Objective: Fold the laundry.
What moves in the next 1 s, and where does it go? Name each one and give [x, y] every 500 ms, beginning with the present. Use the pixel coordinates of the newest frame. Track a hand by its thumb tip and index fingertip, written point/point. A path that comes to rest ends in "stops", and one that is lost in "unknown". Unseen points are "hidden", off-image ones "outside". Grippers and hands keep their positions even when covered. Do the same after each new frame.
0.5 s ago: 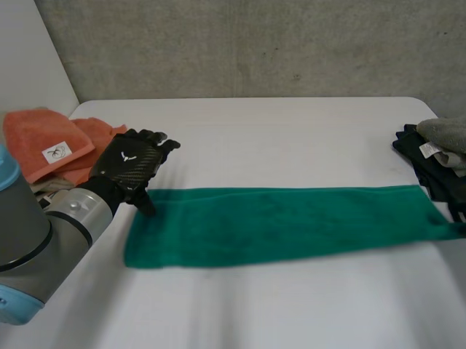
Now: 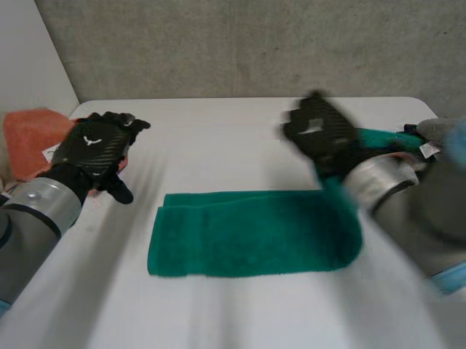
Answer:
green towel: [267, 224] [230, 231] [236, 229]
left robot hand: [129, 200]/[149, 125] [136, 201]/[158, 121] [151, 212]/[170, 135]
right robot hand: [309, 156]/[285, 132] [246, 219]/[204, 162] [282, 201]/[260, 164]

